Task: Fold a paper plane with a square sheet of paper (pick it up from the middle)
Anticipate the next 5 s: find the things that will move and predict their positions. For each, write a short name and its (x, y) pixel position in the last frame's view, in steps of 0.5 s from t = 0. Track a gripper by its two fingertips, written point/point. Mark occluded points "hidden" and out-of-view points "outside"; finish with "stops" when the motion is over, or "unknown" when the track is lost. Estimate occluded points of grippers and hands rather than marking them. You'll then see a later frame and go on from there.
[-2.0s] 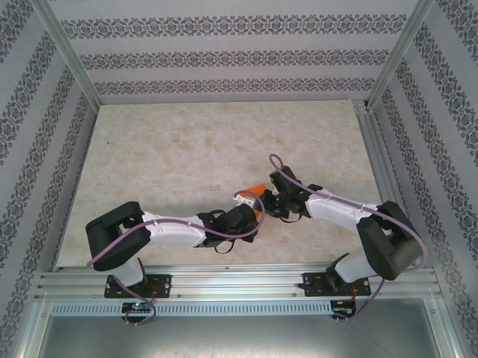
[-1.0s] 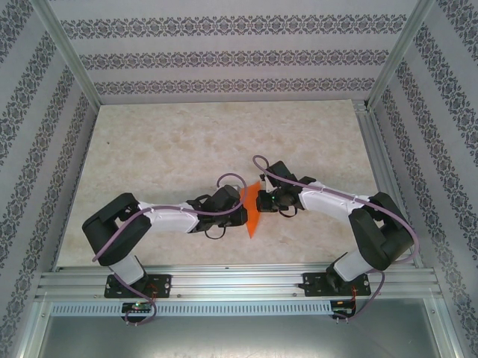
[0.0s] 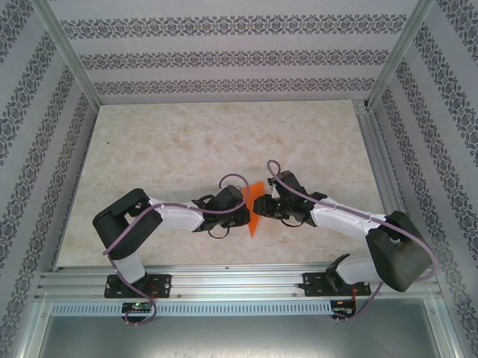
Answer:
robot's left gripper: (246, 218)/(248, 217) (247, 217)/(249, 217) (246, 216)/(248, 216) (244, 216)/(248, 214) (243, 208)/(254, 202) (249, 210)/(261, 202) (246, 204)/(257, 195) (249, 202)/(260, 192) (249, 209)/(261, 199) (249, 210)/(261, 202) (250, 211)/(258, 205)
robot's right gripper: (254, 209)/(261, 210) (251, 215)/(256, 216) (252, 221)/(257, 221) (256, 222)/(257, 221) stops

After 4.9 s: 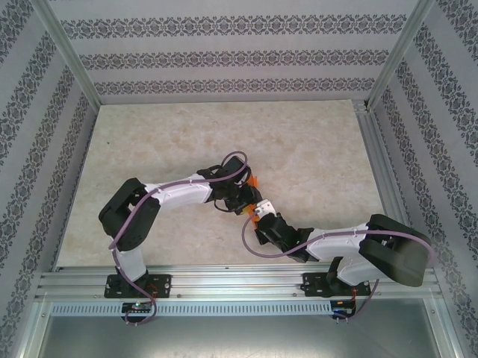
orange folded paper: (252, 198) (252, 199) (252, 200) (253, 201) (254, 201) (257, 201) (261, 196) (263, 192) (262, 187) (262, 186) (257, 189)
robot's left gripper: (250, 210)/(259, 204) (249, 211)/(259, 205) (253, 210)/(261, 205) (257, 209)/(259, 208) (257, 211)/(258, 210) (259, 210)/(260, 210) (261, 207)/(262, 207) (264, 204)/(265, 204) (264, 195)/(264, 195) stops
robot's right gripper: (258, 221)/(258, 220) (259, 221)/(260, 221) (259, 221)/(260, 221) (257, 220)/(261, 218) (275, 212)/(281, 212) (270, 224)/(273, 224) (268, 218)/(269, 219) (269, 217)/(271, 218) (264, 213)/(269, 214) (260, 209)/(265, 211) (260, 211)/(260, 211)

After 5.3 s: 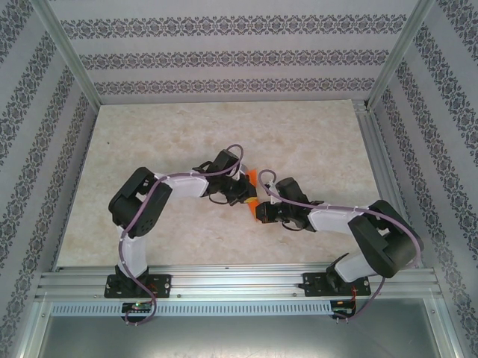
orange folded paper: (251, 192) (248, 190) (252, 186) (255, 182) (252, 183) (249, 189) (245, 194) stops
robot's left gripper: (257, 198)/(257, 197) (250, 197)/(251, 197) (257, 193)/(258, 192) (259, 191)/(259, 190) (256, 190)/(257, 189) (254, 194)/(255, 193) (250, 198)/(251, 197) (248, 206)/(248, 206) (250, 202)/(251, 202) stops
robot's right gripper: (255, 214)/(255, 214) (249, 217)/(254, 216) (257, 211)/(264, 211) (270, 200)/(273, 201) (266, 182)/(270, 185) (257, 168)/(261, 171) (246, 173)/(249, 175) (240, 181)/(244, 183) (262, 199)/(269, 200) (259, 211)/(266, 210) (255, 214)/(262, 212)

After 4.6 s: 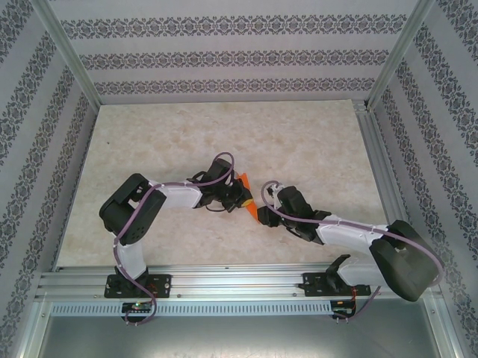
orange folded paper: (246, 196) (246, 195) (246, 196) (245, 197) (243, 196) (241, 196) (239, 195) (237, 195) (235, 195) stops
robot's left gripper: (252, 200)/(252, 200) (253, 200)/(254, 199) (253, 200)/(254, 200) (252, 202)/(253, 200) (248, 202)/(249, 201) (245, 200)/(245, 200) (243, 201)/(243, 200) (241, 199)/(241, 198) (239, 202)/(239, 201) stops
robot's right gripper: (258, 213)/(264, 211) (254, 213)/(260, 211) (255, 215)/(257, 215) (256, 216)/(256, 216) (255, 216)/(255, 216) (251, 215)/(256, 212) (251, 209)/(252, 209) (246, 207)/(246, 208) (245, 204)/(245, 204) (240, 210)/(241, 211) (240, 210)/(241, 211)

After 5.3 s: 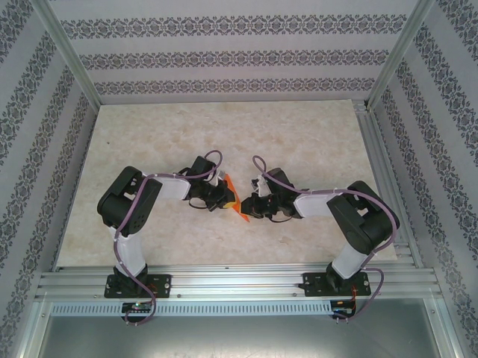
robot's left gripper: (236, 203)/(236, 203) (235, 203)/(236, 203) (233, 203)/(234, 202) (231, 202)/(232, 201) (230, 202)/(231, 202) (230, 202)/(231, 202) (226, 202)/(228, 200) (217, 191)/(218, 190) (226, 195)/(226, 195) stops
robot's right gripper: (239, 212)/(240, 212) (241, 216)/(242, 216) (241, 212)/(242, 212) (239, 218)/(241, 218) (240, 217)/(241, 217) (234, 211)/(235, 211) (232, 213)/(232, 214) (231, 213)/(232, 214) (231, 213)/(231, 213) (231, 213)/(231, 213) (233, 205)/(233, 205)

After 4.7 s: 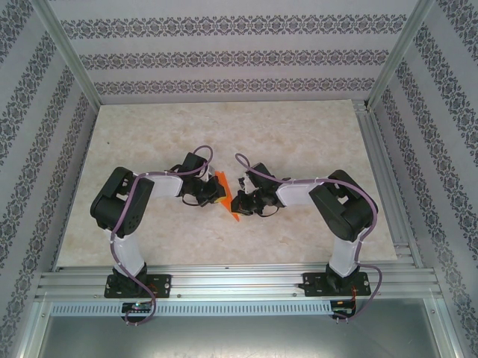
robot's left gripper: (225, 198)/(226, 197) (226, 197)/(227, 197) (227, 197)/(227, 196) (227, 197)/(228, 196) (227, 197)/(228, 196) (227, 197)/(228, 196) (228, 192)/(230, 192) (231, 191)/(232, 190) (233, 183)/(235, 181) (230, 164)/(232, 162) (208, 145)/(212, 142)
robot's right gripper: (231, 212)/(231, 212) (228, 196)/(229, 197) (230, 199)/(230, 199) (232, 209)/(233, 209) (233, 220)/(234, 220) (230, 213)/(231, 213) (230, 214)/(230, 215) (230, 215)/(230, 215) (230, 215)/(230, 215) (230, 215)/(230, 215) (233, 197)/(239, 198)

